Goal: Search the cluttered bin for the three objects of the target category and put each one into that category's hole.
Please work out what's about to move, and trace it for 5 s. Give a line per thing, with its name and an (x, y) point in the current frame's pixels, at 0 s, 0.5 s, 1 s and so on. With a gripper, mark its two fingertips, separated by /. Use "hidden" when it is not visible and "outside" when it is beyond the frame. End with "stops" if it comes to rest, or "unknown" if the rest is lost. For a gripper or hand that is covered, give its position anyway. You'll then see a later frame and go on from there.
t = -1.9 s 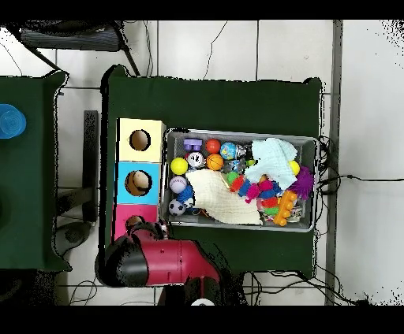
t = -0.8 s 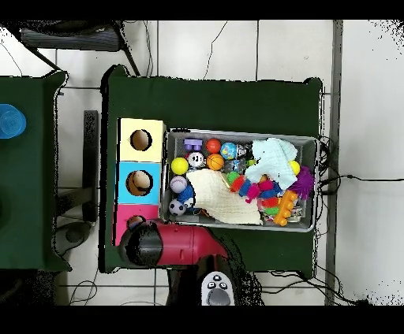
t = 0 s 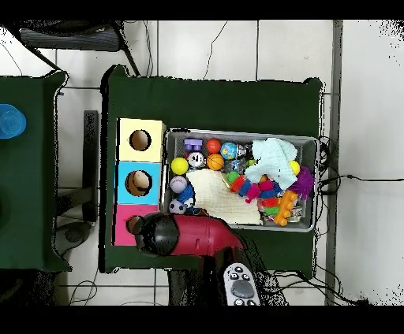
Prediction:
gripper: (162, 225)/(175, 223) (174, 214)/(187, 213) (190, 198)/(203, 198) (201, 191)/(214, 191) (213, 184)/(225, 185) (227, 171)/(240, 172) (239, 160)/(252, 162) (235, 161)/(247, 163) (231, 160)/(243, 162) (228, 164)/(240, 165) (229, 168)/(240, 169)

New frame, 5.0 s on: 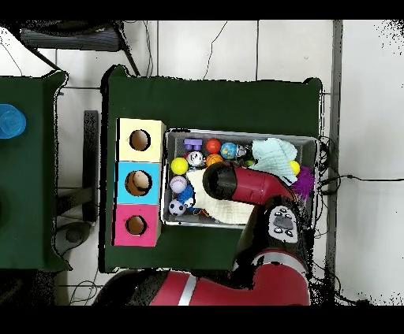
blue and white spotted toy: (235, 167) hidden hidden hidden hidden hidden hidden hidden hidden hidden (149, 187)
gripper: (229, 168)/(240, 169) (229, 165)/(241, 166) (235, 159)/(244, 160) (239, 160)/(239, 160) (237, 163)/(237, 163) (239, 161)/(239, 161) (236, 163)/(236, 163) (224, 165)/(224, 165) (205, 171)/(205, 171) (187, 178)/(187, 178) (168, 182)/(168, 182)

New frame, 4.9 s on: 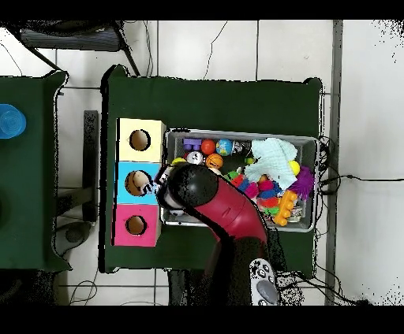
blue and white spotted toy: (152, 188) (138, 186) (115, 194) (100, 201) (102, 202) (106, 203) (112, 202) (116, 197) (117, 190) (118, 182) (120, 180)
gripper: (173, 182)/(173, 182) (153, 184)/(153, 184) (128, 193)/(128, 193) (116, 198)/(116, 198) (118, 199)/(118, 199) (124, 198)/(124, 198) (126, 198)/(126, 198) (129, 193)/(129, 193) (128, 186)/(128, 186) (129, 175)/(129, 175) (132, 174)/(132, 174)

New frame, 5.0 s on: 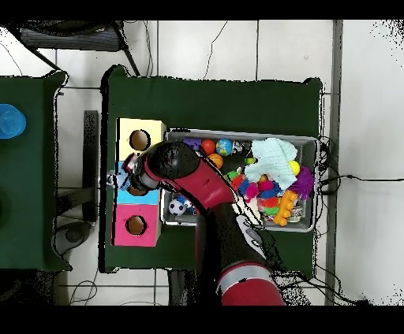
blue and white spotted toy: (121, 180) (127, 181) (130, 184) (131, 189) (131, 192) (129, 195) (125, 197) (127, 195) (133, 186) (138, 183) (141, 181)
gripper: (132, 174)/(132, 174) (139, 174)/(139, 174) (142, 176)/(142, 176) (141, 184)/(141, 184) (136, 184)/(144, 190) (131, 187)/(141, 195) (125, 190)/(136, 197) (125, 187)/(135, 195) (127, 177)/(138, 184) (134, 160)/(145, 166) (144, 151)/(156, 156)

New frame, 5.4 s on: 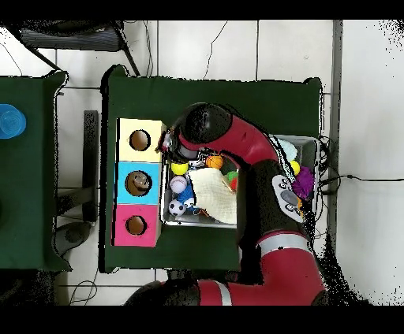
cream cloth: (223, 198) (223, 198) (223, 198) (223, 198) (223, 198) (224, 200) (225, 202) (227, 200) (234, 196) (244, 188) (251, 181)
gripper: (161, 152)/(173, 157) (184, 150)/(197, 155) (200, 145)/(212, 150) (207, 158)/(219, 162) (210, 183)/(222, 186) (212, 193)/(223, 196) (218, 196)/(218, 196) (223, 192)/(223, 192) (239, 186)/(239, 186) (258, 173)/(258, 173) (273, 166)/(273, 166)

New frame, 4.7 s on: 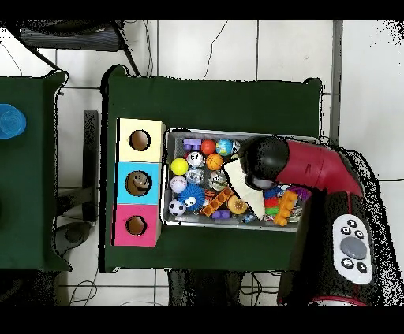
cream cloth: (247, 185) (254, 179) (235, 171) (230, 170) (230, 170) (230, 170) (230, 170) (229, 171) (226, 173) (225, 174) (226, 181)
gripper: (264, 170)/(264, 170) (280, 165)/(283, 165) (278, 168)/(292, 172) (259, 170)/(272, 175) (244, 163)/(257, 168) (236, 149)/(248, 154) (234, 146)/(245, 151) (228, 154)/(239, 158) (222, 161)/(233, 165) (230, 166)/(230, 166) (232, 172)/(232, 172)

